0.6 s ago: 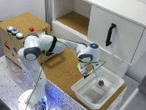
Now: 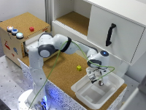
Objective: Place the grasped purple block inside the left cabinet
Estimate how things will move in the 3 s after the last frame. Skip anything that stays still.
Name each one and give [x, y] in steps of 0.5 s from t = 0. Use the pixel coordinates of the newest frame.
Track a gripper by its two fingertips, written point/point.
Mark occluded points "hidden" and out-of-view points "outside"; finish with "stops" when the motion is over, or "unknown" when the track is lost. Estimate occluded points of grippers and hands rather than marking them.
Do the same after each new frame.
dark purple block: [101, 83] [101, 83] [100, 83] [100, 80] [92, 67] [81, 57] hidden
gripper: [103, 82]/[101, 75] [104, 85]/[102, 78] [103, 83]/[101, 79] [103, 79]/[102, 76] [97, 65]/[95, 63] [84, 54]/[82, 52] [73, 41]/[71, 40]

